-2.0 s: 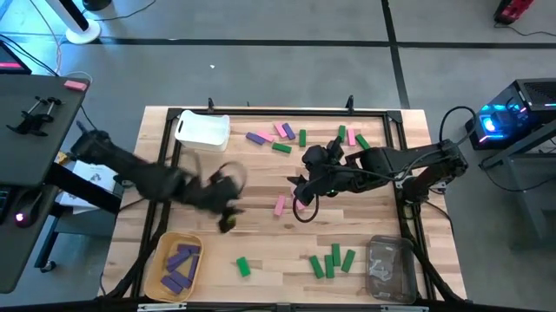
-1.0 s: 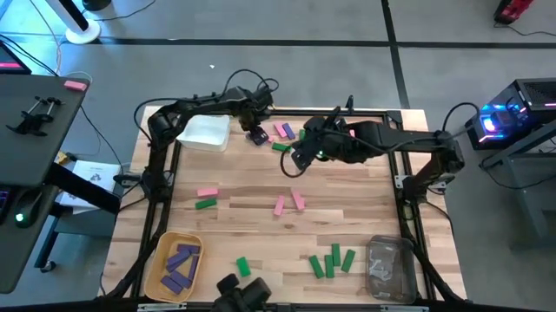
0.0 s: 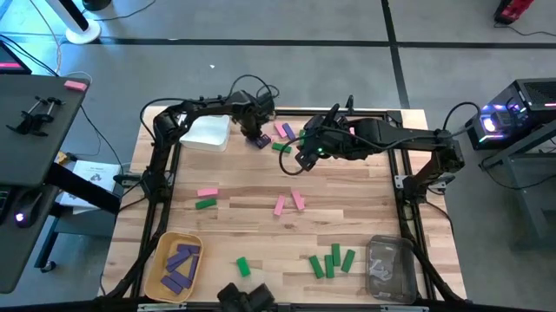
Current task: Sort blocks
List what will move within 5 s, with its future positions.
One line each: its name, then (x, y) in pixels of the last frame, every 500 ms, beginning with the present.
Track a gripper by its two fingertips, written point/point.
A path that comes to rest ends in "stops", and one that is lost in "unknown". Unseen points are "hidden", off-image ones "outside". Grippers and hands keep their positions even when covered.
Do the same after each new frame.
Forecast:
purple block: (256, 140) (268, 179) (268, 180) (268, 180) (275, 178) hidden hidden (359, 151) hidden hidden hidden
robot's left gripper: (253, 143)/(253, 143) (280, 177)/(280, 177) (270, 169)/(270, 169) (257, 182)/(257, 182) (268, 180)/(268, 180) (291, 172)/(291, 172) (276, 125)/(276, 125) (262, 106)/(262, 106) (259, 88)/(259, 88) stops
robot's right gripper: (301, 145)/(314, 132) (327, 150)/(339, 136) (335, 157)/(348, 144) (338, 165)/(352, 154) (335, 165)/(349, 155) (336, 158)/(351, 150) (355, 151)/(369, 147) (359, 153)/(360, 153) (358, 150)/(358, 150) (364, 150)/(364, 150) (353, 157)/(353, 157)

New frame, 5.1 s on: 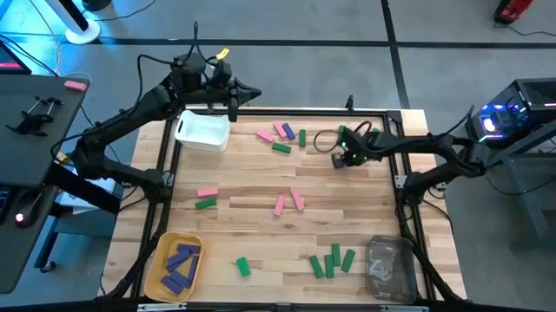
purple block: hidden hidden hidden hidden hidden hidden (357, 237) (336, 229) (295, 232) (261, 235) (259, 234)
robot's left gripper: (261, 93)/(261, 93) (274, 109)/(274, 109) (278, 113)/(278, 113) (262, 99)/(262, 99) (249, 98)/(249, 98) (248, 96)/(248, 96) (254, 97)/(254, 97) (242, 126)/(242, 126) (230, 178)/(230, 178) (228, 218)/(228, 218) (240, 226)/(234, 237)
robot's right gripper: (347, 162)/(347, 162) (344, 197)/(344, 197) (338, 196)/(338, 196) (339, 200)/(348, 201) (336, 202)/(346, 205) (350, 199)/(350, 199) (365, 245)/(365, 245) (340, 232)/(340, 232) (282, 226)/(282, 226) (267, 235)/(267, 235) (267, 238)/(267, 238)

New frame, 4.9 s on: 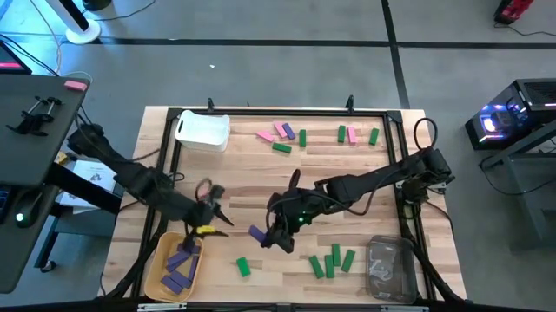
purple block: (258, 234) (264, 235) (267, 235) (268, 233) (257, 230) (194, 250) (181, 255) stops
robot's left gripper: (234, 227)/(229, 235) (262, 227)/(255, 238) (271, 230)/(265, 241) (272, 231)/(271, 233) (261, 225)/(260, 227) (181, 264)/(181, 266) (167, 266)/(167, 277) (208, 217)/(208, 233) (258, 163)/(262, 176) (257, 152)/(261, 157) (258, 149)/(258, 149)
robot's right gripper: (265, 237)/(265, 237) (272, 238)/(272, 238) (273, 237)/(273, 237) (272, 237)/(272, 236) (275, 228)/(278, 220) (288, 213)/(292, 204) (286, 210)/(290, 200) (284, 200)/(290, 193) (284, 155)/(292, 151) (287, 110)/(294, 107) (292, 130)/(292, 130)

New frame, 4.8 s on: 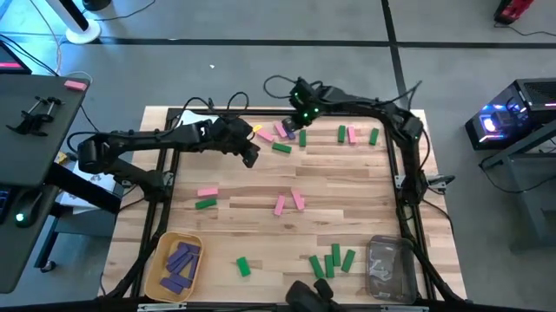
purple block: (288, 131) (288, 131) (288, 131) hidden (308, 176) (303, 179) (301, 179) (301, 179) (301, 179) (302, 177) (285, 155)
robot's left gripper: (259, 149)/(259, 149) (258, 149)/(258, 149) (257, 150)/(257, 150) (256, 151)/(256, 151) (256, 151)/(256, 151) (257, 151)/(257, 151) (257, 152)/(257, 152) (258, 147)/(258, 147) (261, 144)/(261, 144) (264, 142)/(264, 142) (259, 116)/(260, 121)
robot's right gripper: (292, 127)/(293, 126) (293, 128)/(294, 128) (292, 134)/(292, 134) (304, 146)/(304, 146) (312, 172)/(312, 172) (310, 166)/(310, 166) (299, 178)/(301, 174) (303, 183)/(306, 173) (306, 186)/(311, 177) (308, 180)/(308, 179) (293, 155)/(293, 154)

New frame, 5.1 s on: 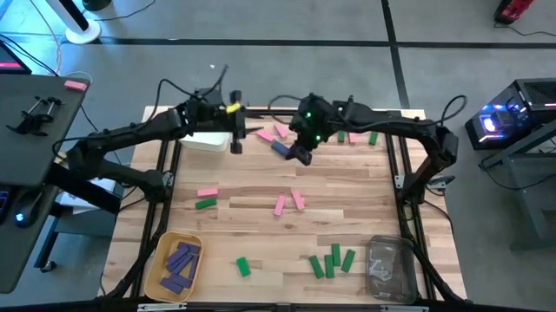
purple block: (281, 149) (282, 150) (283, 152) (276, 157) (242, 185) (207, 214) (183, 239) (176, 259) stops
robot's left gripper: (263, 119)/(263, 127) (276, 134)/(272, 147) (286, 145)/(282, 155) (285, 149)/(284, 150) (259, 152)/(258, 153) (210, 202)/(210, 203) (169, 239)/(169, 240) (170, 257)/(168, 261) (179, 254)/(175, 266) (240, 214)/(239, 226) (263, 204)/(262, 216)
robot's right gripper: (289, 153)/(289, 153) (291, 154)/(291, 154) (291, 156)/(291, 156) (291, 153)/(291, 151) (297, 133)/(300, 127) (280, 134)/(281, 127) (266, 167)/(268, 160) (260, 209)/(265, 201) (280, 217)/(284, 207) (311, 250)/(316, 240) (337, 259)/(348, 255)

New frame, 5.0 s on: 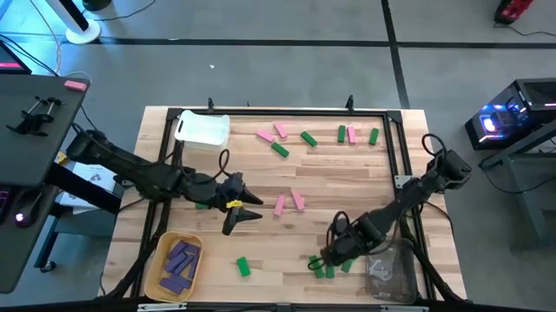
green block: hidden (336, 254) (336, 254) (332, 252) (327, 250) (321, 248) hidden hidden hidden hidden hidden
green block: (329, 266) (329, 266) (329, 266) (326, 266) (323, 267) (319, 267) stops
robot's right gripper: (337, 259)/(348, 255) (336, 245)/(346, 245) (337, 247)/(346, 246) (334, 247)/(342, 247) (329, 247)/(334, 247) (320, 239)/(322, 239) (308, 227)/(310, 226) (348, 243)/(350, 242) (390, 249)/(392, 248) (387, 255)/(399, 250) (314, 272)/(324, 266)

